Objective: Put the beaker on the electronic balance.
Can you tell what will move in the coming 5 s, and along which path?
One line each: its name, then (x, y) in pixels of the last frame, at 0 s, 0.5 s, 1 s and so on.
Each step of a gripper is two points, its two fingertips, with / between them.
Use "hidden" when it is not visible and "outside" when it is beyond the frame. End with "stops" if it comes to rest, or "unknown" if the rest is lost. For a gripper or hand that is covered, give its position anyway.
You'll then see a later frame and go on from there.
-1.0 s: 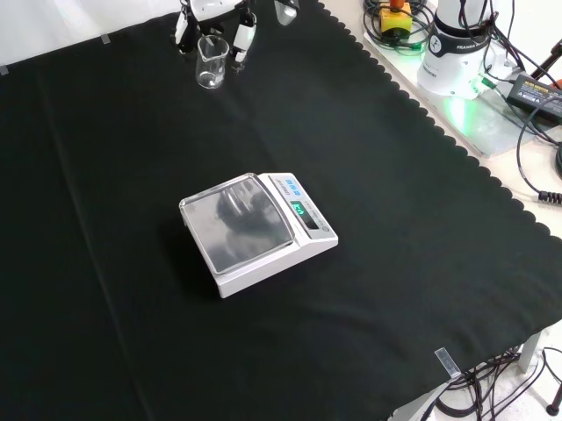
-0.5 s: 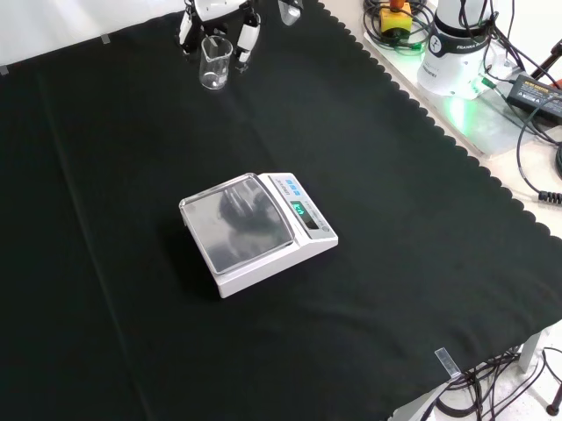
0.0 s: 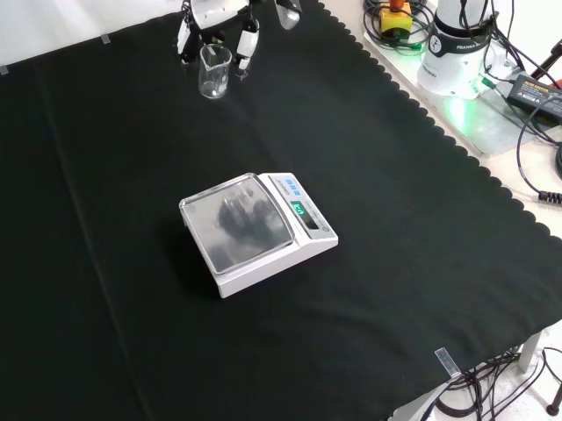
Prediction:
clear glass beaker: (214, 72) (215, 108) (204, 170) (205, 186) (214, 188) (222, 192) (227, 196) (234, 204) (238, 204) (241, 206) (241, 208)
two-finger robot gripper: (194, 75)/(238, 78) (193, 111)/(240, 115) (182, 172)/(227, 177) (184, 187)/(227, 189) (194, 194)/(235, 190) (202, 198)/(243, 193) (207, 202)/(248, 195) (213, 211)/(255, 204) (218, 213)/(258, 207) (221, 217)/(261, 211) (222, 219)/(262, 215)

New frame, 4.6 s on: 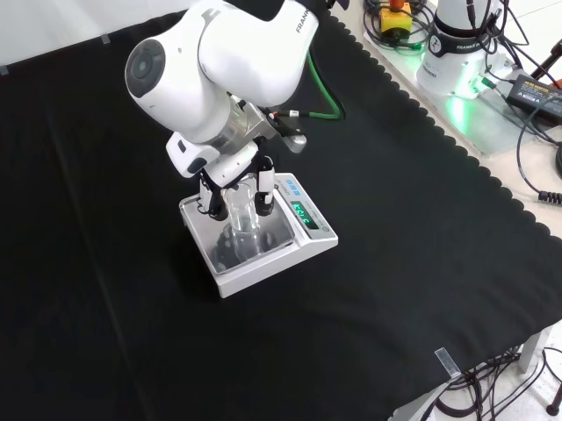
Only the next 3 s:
two-finger robot gripper: (221, 218)/(262, 212) (222, 220)/(262, 216) (222, 222)/(262, 219) (219, 221)/(259, 222) (215, 220)/(258, 224) (205, 221)/(264, 227) (193, 199)/(260, 209)

